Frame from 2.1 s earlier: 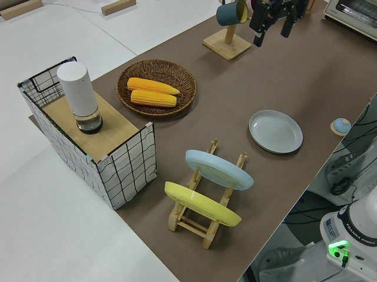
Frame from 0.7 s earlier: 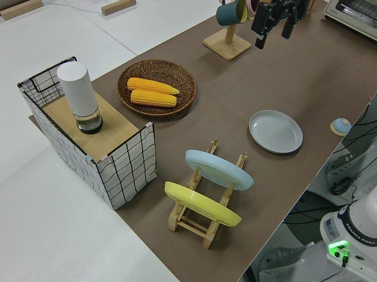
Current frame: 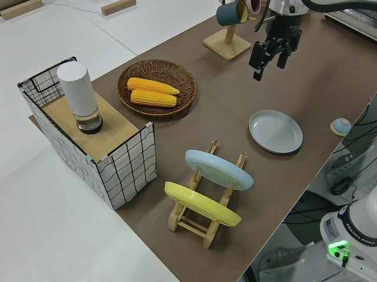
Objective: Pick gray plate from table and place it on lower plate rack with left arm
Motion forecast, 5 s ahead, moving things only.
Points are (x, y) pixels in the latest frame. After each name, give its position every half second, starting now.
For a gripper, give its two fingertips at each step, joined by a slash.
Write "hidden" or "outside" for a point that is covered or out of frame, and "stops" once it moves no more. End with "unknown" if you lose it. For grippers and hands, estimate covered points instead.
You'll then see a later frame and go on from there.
black robot gripper: (257, 80)/(280, 68) (256, 99)/(278, 87) (255, 118)/(276, 106) (253, 134)/(274, 123) (251, 139)/(271, 128) (251, 140)/(267, 132) (254, 140)/(264, 134) (257, 139)/(261, 136) (259, 138)/(262, 135) (261, 138)/(264, 135) (263, 134)/(266, 132)

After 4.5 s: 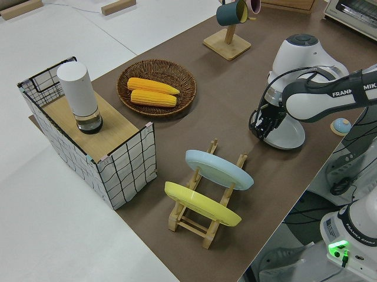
gray plate: (279, 129) (281, 128) (282, 127) (284, 124) (288, 116) (290, 108) (283, 111) (275, 113) (267, 117) (258, 123) (248, 129)
black robot gripper: (261, 138)/(264, 135) (263, 135)/(266, 132) (266, 131)/(268, 128) (268, 127)/(270, 124) (271, 117)/(274, 114) (274, 108)/(277, 105) (274, 108)/(276, 105) (274, 108)/(276, 105) (273, 108)/(275, 105) (267, 114)/(267, 111) (260, 119)/(260, 117)

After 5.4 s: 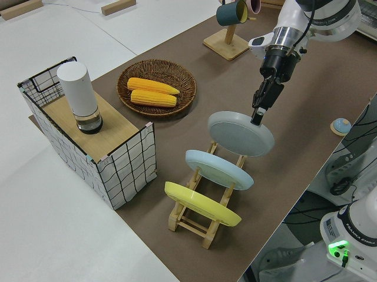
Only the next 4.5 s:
gray plate: (241, 134) (239, 142) (236, 144) (232, 144) stops
black robot gripper: (255, 124)/(254, 121) (254, 133)/(253, 130) (255, 135)/(250, 135) (257, 135)/(247, 138) (258, 124)/(245, 127) (262, 101)/(252, 101) (266, 75)/(260, 71) (264, 64)/(269, 57) (261, 56)/(278, 47) (260, 51)/(283, 42)

